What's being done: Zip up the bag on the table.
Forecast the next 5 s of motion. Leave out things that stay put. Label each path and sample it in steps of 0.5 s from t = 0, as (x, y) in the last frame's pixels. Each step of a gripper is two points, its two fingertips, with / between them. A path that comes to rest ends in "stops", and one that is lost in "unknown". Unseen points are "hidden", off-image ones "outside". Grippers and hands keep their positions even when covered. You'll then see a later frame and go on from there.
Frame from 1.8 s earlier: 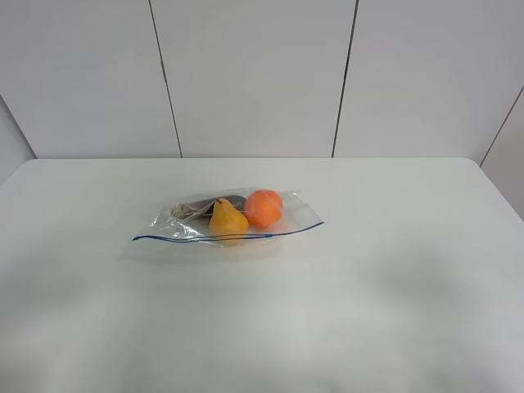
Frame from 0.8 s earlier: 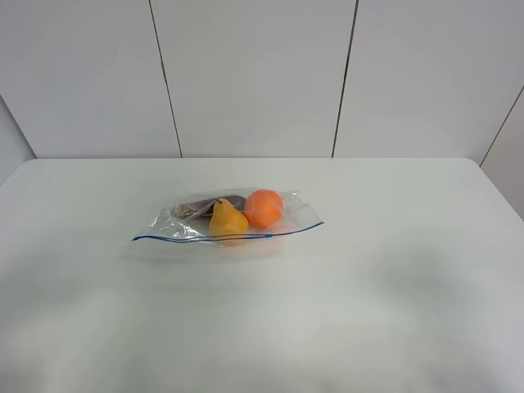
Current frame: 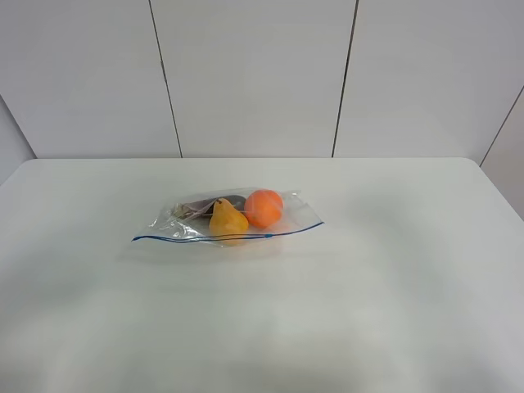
left gripper: outside outside outside outside outside outside outside outside (22, 241)/(0, 229) (113, 235)/(77, 210) (182, 261)/(142, 224)
right gripper: outside (407, 175)/(447, 206) (346, 205)/(382, 235) (317, 212)/(341, 245) (295, 207)/(316, 237) (290, 214)/(301, 229) (291, 219)/(296, 226) stops

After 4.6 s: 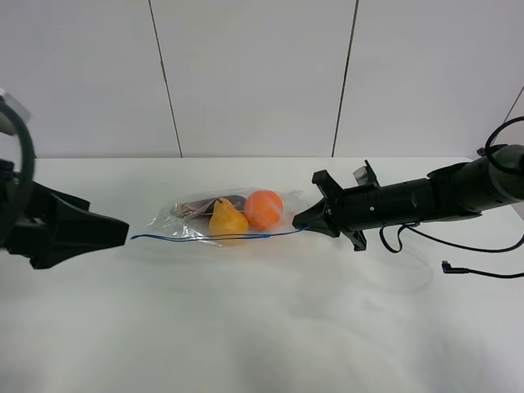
clear zip bag of produce: (230, 218) (231, 219) (232, 220) (232, 222) (231, 227) (230, 226) (230, 225) (230, 226) (231, 228) (230, 229) (236, 225)
left gripper: (128, 234)/(89, 207) (189, 265)/(149, 226) (234, 293)/(188, 252) (247, 288)/(208, 252) (265, 265)/(232, 237) (279, 269)/(248, 241) (286, 270)/(256, 243) (283, 276)/(257, 248) (273, 264)/(261, 253) (265, 257)/(259, 253) (235, 243)/(232, 239)
right gripper: (292, 222)/(295, 226) (292, 223)/(295, 226) (293, 226)/(295, 230) (290, 231)/(293, 235) (290, 240)/(293, 244) (290, 240)/(292, 245) (288, 241)/(291, 245) (288, 241)/(291, 245) (288, 241)/(291, 245) (289, 241)/(292, 245) (299, 240)/(301, 244)

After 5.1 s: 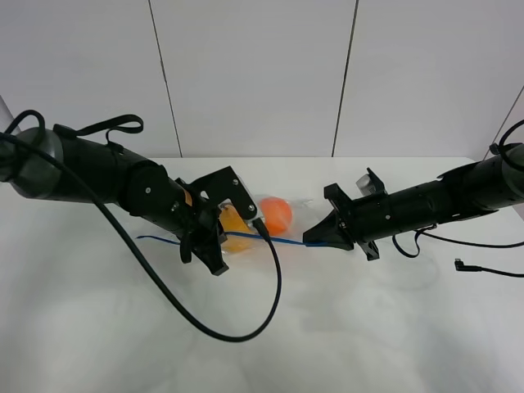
left gripper: (225, 237)/(222, 234) (176, 219)/(173, 216) (151, 214)/(148, 211) (145, 214)/(143, 210) (147, 221)/(145, 218) (111, 205)/(102, 210) (78, 178)/(70, 166) (47, 149)/(39, 144) outside outside outside
right gripper: (303, 239)/(305, 243) (301, 237)/(303, 241) (300, 237)/(302, 241) (304, 240)/(306, 244) (307, 244)/(309, 248) (307, 245)/(310, 249) (308, 245)/(311, 250) (310, 249)/(312, 253) (311, 251)/(313, 255) stops

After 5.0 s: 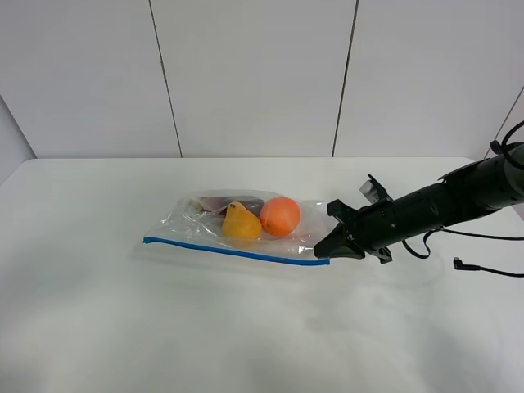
right gripper: (314, 252)/(316, 256) (314, 252)/(316, 256) (314, 252)/(316, 256) (307, 248)/(325, 259) (308, 245)/(334, 258) (340, 232)/(356, 248) (393, 208)/(396, 230) (448, 182)/(450, 204) (504, 156)/(498, 181) outside outside

